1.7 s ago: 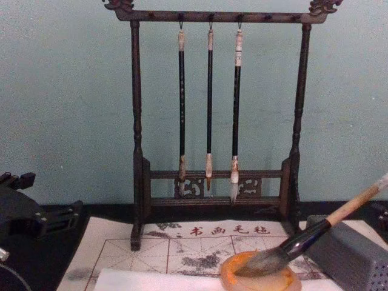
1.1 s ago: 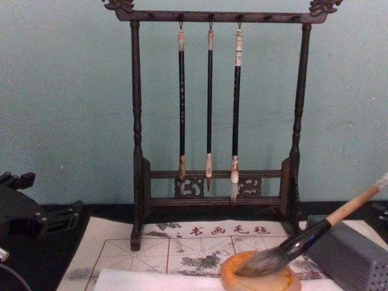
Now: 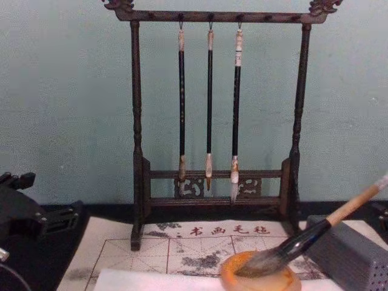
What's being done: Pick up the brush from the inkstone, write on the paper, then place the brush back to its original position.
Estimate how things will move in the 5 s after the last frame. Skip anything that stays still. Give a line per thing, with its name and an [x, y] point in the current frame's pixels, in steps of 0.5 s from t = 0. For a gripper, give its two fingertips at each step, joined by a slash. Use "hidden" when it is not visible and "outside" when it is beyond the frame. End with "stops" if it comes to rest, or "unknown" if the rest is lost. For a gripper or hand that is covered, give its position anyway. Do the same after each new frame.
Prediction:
robot's right gripper: [377, 207]/outside [377, 207]/outside [380, 204]/outside [377, 202]/outside [372, 186]/outside [358, 179]/outside [351, 177]/[382, 213] [348, 172]/[378, 209] [348, 173]/[379, 209] [352, 178]/[373, 204] [360, 187]/[368, 196]

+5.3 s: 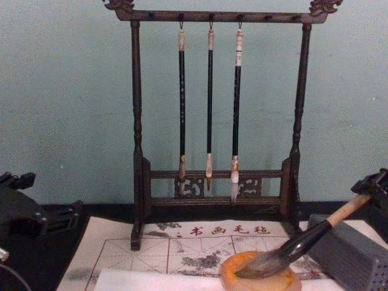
large calligraphy brush with wooden handle: [318, 229] [320, 219] [317, 198] [314, 159] [319, 150] [329, 155] [324, 167] [309, 185] [294, 204] [282, 218] [272, 228]
robot's right gripper: [361, 187]/[367, 195] [360, 171]/[366, 179] [355, 148]/[361, 155] [345, 101]/[351, 108] [334, 76]/[340, 80] [339, 74]/[345, 77] [330, 75]/[335, 76] [305, 81]/[310, 82] [289, 106]/[293, 106] [273, 128]/[277, 127] [259, 140]/[264, 137]

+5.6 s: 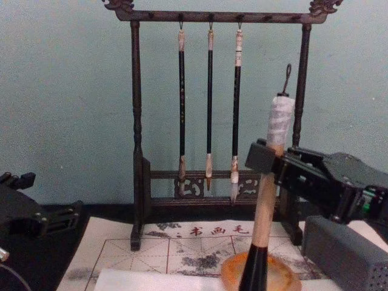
large calligraphy brush with wooden handle: [260, 239] [254, 247] [250, 256] [255, 257] [262, 255] [270, 250] [277, 238] [288, 196] [299, 157] [306, 145] [308, 164]
robot's right gripper: [254, 149]/[259, 145] [247, 159]/[252, 155] [241, 165]/[247, 161] [242, 174]/[248, 170] [251, 171]/[257, 166] [261, 167]/[267, 163] [269, 163]/[274, 159] [286, 109]/[292, 108] [312, 64]/[318, 68] [326, 69]/[333, 75] [332, 104]/[339, 110]

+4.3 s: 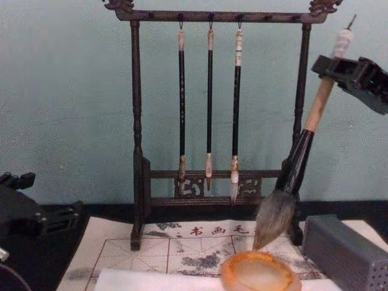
large calligraphy brush with wooden handle: [304, 141] [308, 153] [307, 177] [308, 188] [309, 195] [310, 202] [311, 208] [311, 212] [311, 216] [312, 220] [314, 224]
robot's right gripper: [321, 63]/[327, 68] [331, 87]/[338, 93] [334, 119]/[341, 126] [340, 134]/[348, 140] [343, 140]/[351, 147] [345, 148]/[353, 156] [345, 154]/[353, 161] [345, 160]/[353, 167] [346, 165]/[353, 173] [350, 172]/[357, 179] [354, 178]/[361, 186]

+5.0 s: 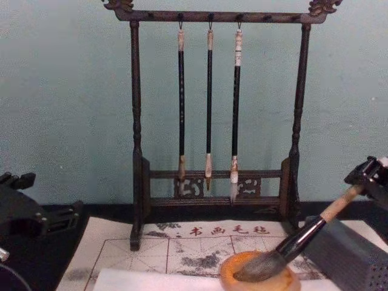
large calligraphy brush with wooden handle: [314, 224] [315, 227] [316, 230] [316, 232] stops
robot's right gripper: [354, 178]/[361, 186] [356, 183]/[364, 191] [357, 184]/[365, 192] [354, 181]/[367, 195] [345, 172]/[375, 202] [342, 169]/[379, 206] [357, 183]/outside [369, 187]/outside [360, 197]/outside [351, 232]/outside [350, 234]/outside

